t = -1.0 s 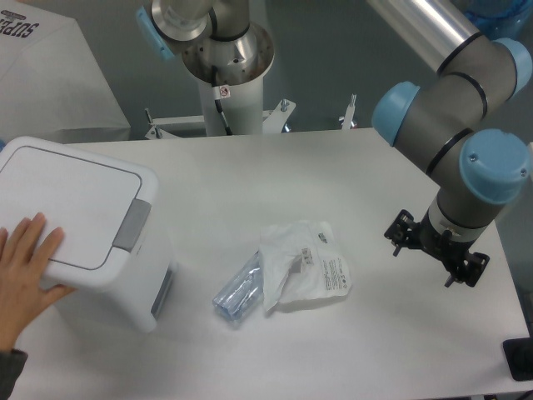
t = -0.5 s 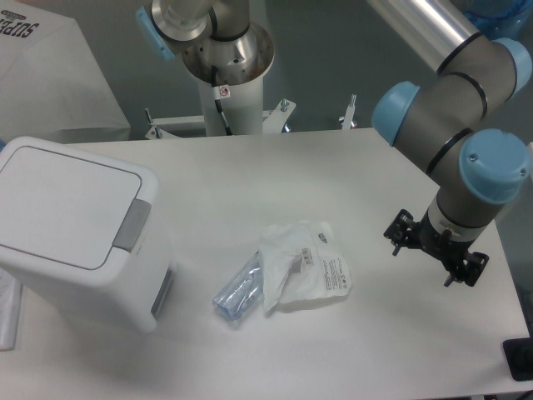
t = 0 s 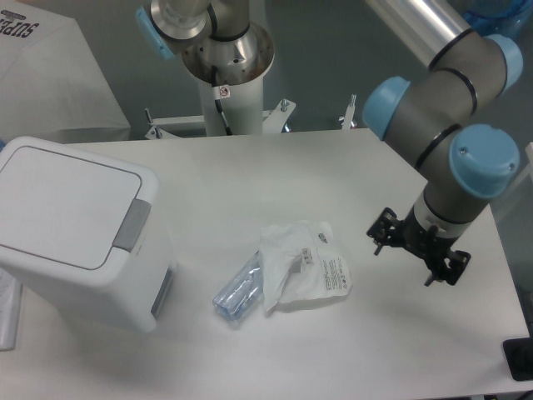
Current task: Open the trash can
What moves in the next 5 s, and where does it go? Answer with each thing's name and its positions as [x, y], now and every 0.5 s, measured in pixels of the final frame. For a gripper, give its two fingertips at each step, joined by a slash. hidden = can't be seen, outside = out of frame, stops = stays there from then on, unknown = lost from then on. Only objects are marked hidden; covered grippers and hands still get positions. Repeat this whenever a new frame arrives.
white trash can lid: [65, 207] [65, 207] [65, 207] [65, 207] [65, 207] [65, 207] [65, 207] [65, 207] [57, 200] [8, 161] [8, 165]
gripper: [428, 279]/[382, 251] [382, 269]/[330, 248] [306, 261]/[249, 237] [217, 269]/[159, 238] [188, 264]/[133, 231] [189, 261]/[134, 229] [190, 262]/[135, 230] [188, 263]/[134, 232] [188, 263]/[134, 231] [188, 265]/[134, 233] [195, 263]/[139, 231]

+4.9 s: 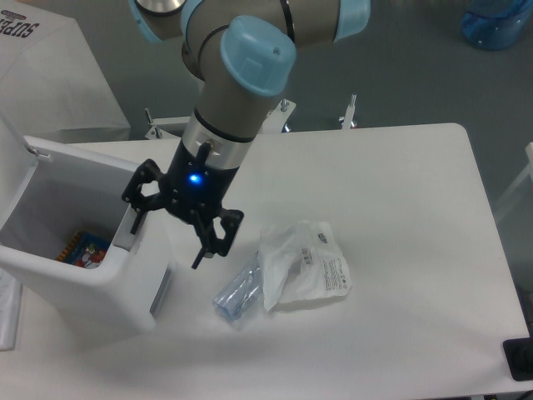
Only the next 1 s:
gripper: [191, 262]/[136, 230] [299, 275]/[242, 254] [382, 288]/[324, 270]

